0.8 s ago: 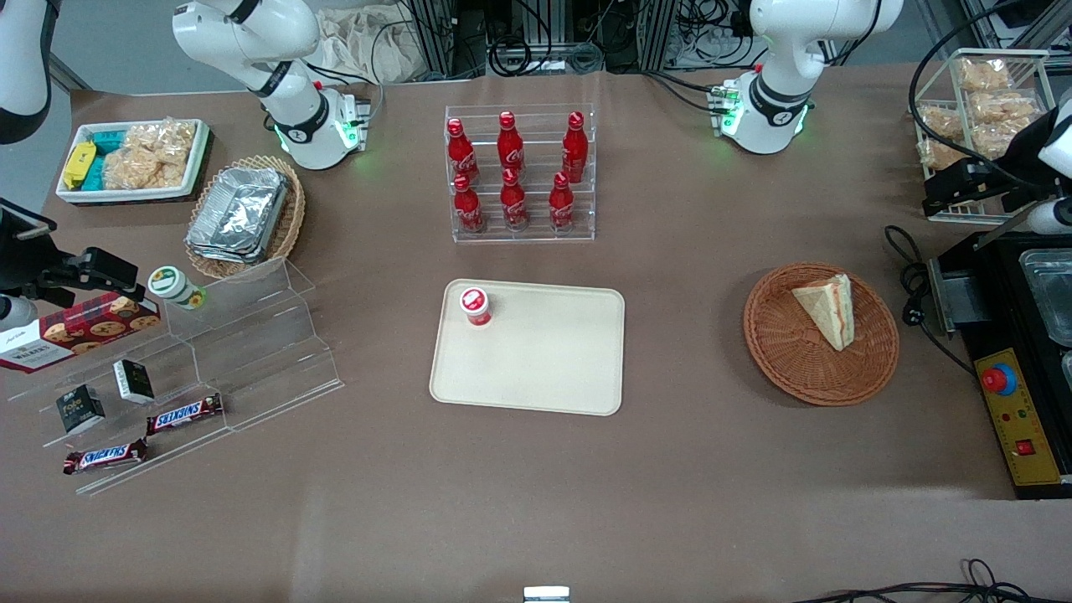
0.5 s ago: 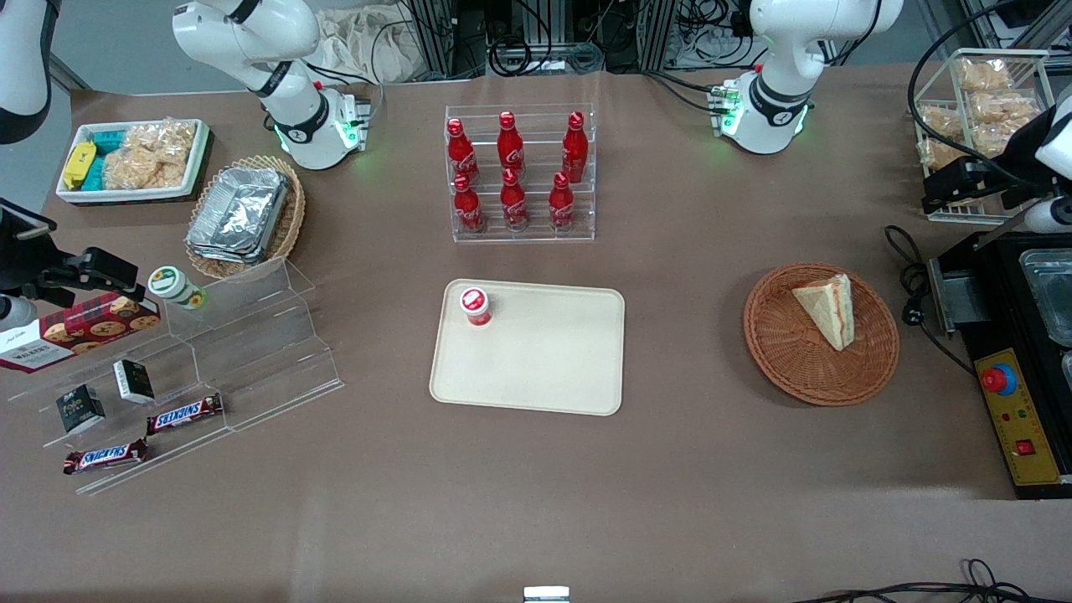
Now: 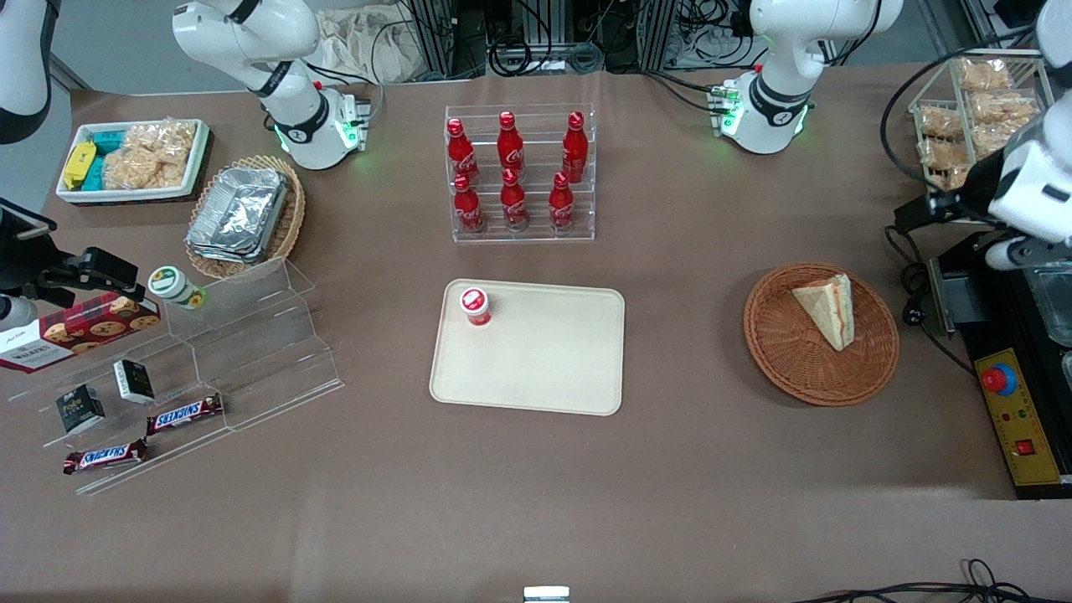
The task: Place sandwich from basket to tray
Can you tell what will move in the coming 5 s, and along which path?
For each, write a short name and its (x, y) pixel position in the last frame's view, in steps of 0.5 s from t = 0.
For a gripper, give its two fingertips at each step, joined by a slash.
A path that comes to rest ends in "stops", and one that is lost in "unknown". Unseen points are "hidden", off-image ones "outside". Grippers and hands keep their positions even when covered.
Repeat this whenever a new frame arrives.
wrapped triangular sandwich: (827, 310) (827, 310) (827, 310) (827, 310) (829, 310) (842, 302) (837, 264) (789, 219) hidden hidden hidden
gripper: (903, 235)/(968, 222) (883, 287)/(929, 266) (849, 310)/(886, 287) (829, 325)/(863, 302) (828, 321)/(851, 306) (849, 322)/(859, 315) (865, 267)/(874, 263) (741, 214)/(751, 211) (628, 278)/(637, 276) (604, 335)/(612, 333) (600, 360)/(608, 358)

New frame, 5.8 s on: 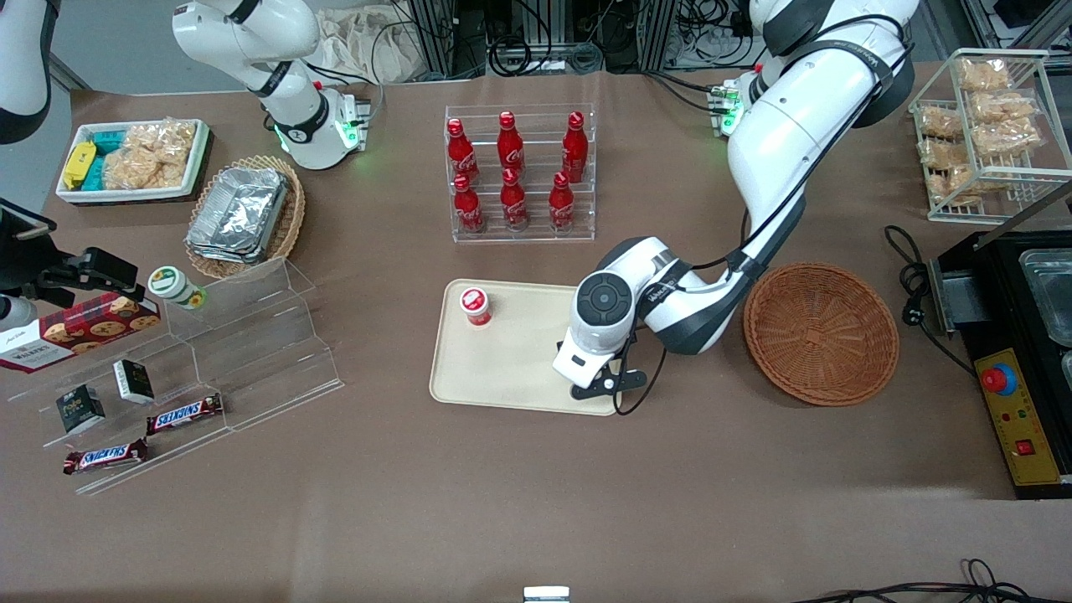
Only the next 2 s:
gripper: (585, 360)/(606, 355) (577, 371)/(620, 356) (647, 369)/(694, 341) (747, 333)/(803, 310) (878, 288)/(943, 275)

